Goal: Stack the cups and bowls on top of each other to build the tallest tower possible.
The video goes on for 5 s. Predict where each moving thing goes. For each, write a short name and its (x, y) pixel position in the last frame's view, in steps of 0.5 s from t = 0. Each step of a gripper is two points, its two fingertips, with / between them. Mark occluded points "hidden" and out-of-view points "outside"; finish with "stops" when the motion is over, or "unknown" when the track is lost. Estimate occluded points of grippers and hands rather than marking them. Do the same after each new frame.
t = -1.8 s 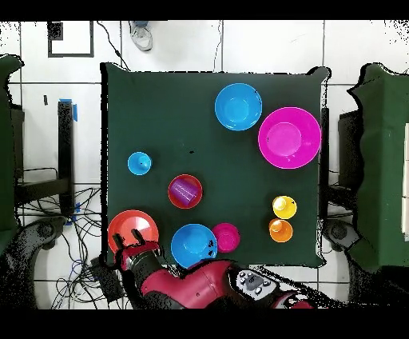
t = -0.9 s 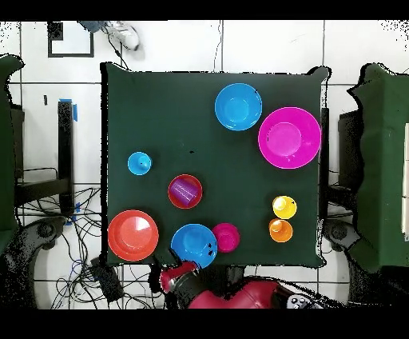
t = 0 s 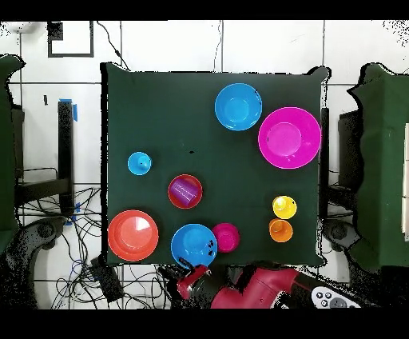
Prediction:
blue bowl: (194, 246) (194, 246) (194, 246) (194, 246) (194, 246) (194, 246) (194, 246) (188, 251) (182, 255) stops
small magenta bowl: (226, 237) (226, 237) (226, 237) (226, 237) (226, 237) (226, 237) (226, 237) (224, 240) (220, 238) (219, 236) (217, 233)
gripper: (169, 267)/(178, 260) (171, 253)/(180, 247) (182, 236)/(191, 232) (193, 228)/(202, 226) (204, 220)/(212, 219) (209, 217)/(216, 217) (205, 222)/(211, 221) (193, 231)/(200, 228) (184, 236)/(191, 231) (184, 231)/(191, 227) (193, 218)/(200, 216)

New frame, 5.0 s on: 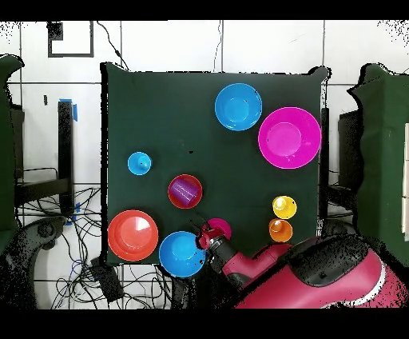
small red bowl: (185, 191) (185, 191) (185, 191) (185, 191) (185, 191) (185, 187) (186, 184) (189, 184) stops
gripper: (193, 218)/(200, 216) (198, 219)/(206, 217) (197, 218)/(204, 215) (186, 216)/(193, 213) (178, 214)/(184, 211) (178, 205)/(185, 204) (178, 206)/(185, 203) (188, 207)/(196, 204) (200, 211)/(209, 208) (206, 214)/(214, 210) (211, 205)/(220, 200)

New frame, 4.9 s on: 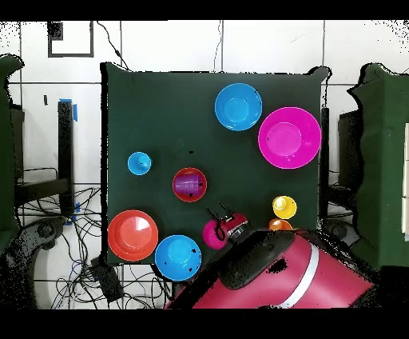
small red bowl: (190, 184) (190, 184) (190, 184) (190, 184) (190, 184) (188, 184) (183, 184) (182, 186) (184, 184) (189, 179) (199, 177)
purple cup: (189, 185) (189, 185) (189, 185) (189, 185) (188, 185) (186, 184) (182, 185) (182, 187) (184, 184) (189, 178) (199, 176)
gripper: (210, 207)/(219, 203) (213, 195)/(222, 190) (211, 189)/(220, 183) (194, 193)/(203, 186) (181, 191)/(190, 185) (173, 190)/(182, 185) (174, 189)/(174, 189) (173, 191)/(173, 191) (175, 189)/(175, 189) (181, 181)/(181, 181) (189, 176)/(189, 176)

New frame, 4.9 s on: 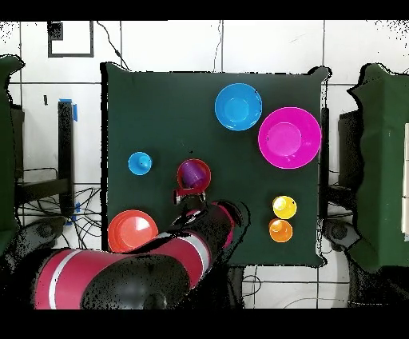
small red bowl: (194, 176) (212, 179) (227, 182) (232, 189) (235, 193) (236, 197) (240, 212) (242, 236) hidden hidden hidden
purple cup: (193, 175) (214, 178) (230, 183) (236, 190) (239, 194) (239, 197) hidden hidden hidden hidden hidden
gripper: (186, 177)/(186, 177) (201, 175)/(201, 175) (225, 183)/(225, 183) (232, 193)/(232, 193) (233, 194)/(233, 194) (233, 194)/(233, 194) (233, 210)/(233, 210) (231, 241)/(231, 241) (231, 244)/(231, 244) (233, 244)/(233, 244) (234, 244)/(234, 244)

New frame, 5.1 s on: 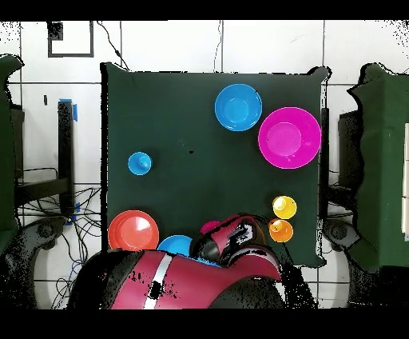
small magenta bowl: (213, 235) (213, 235) (213, 235) (213, 235) (213, 235) (213, 235) (213, 235) (213, 235) (213, 235) (212, 235) (201, 235)
small red bowl: hidden hidden hidden (262, 241) (263, 241) (264, 241) (263, 241) hidden hidden (254, 241) (228, 245)
orange cup: (281, 230) (281, 230) hidden hidden hidden hidden hidden hidden (287, 230) stops
gripper: (235, 244)/(235, 244) (246, 241)/(246, 241) (263, 234)/(263, 234) (257, 233)/(257, 233) (259, 233)/(259, 233) (259, 233)/(259, 233) (259, 233)/(259, 233) (257, 234)/(257, 234) (256, 234)/(256, 234) (246, 237)/(246, 237) (218, 249)/(218, 249)

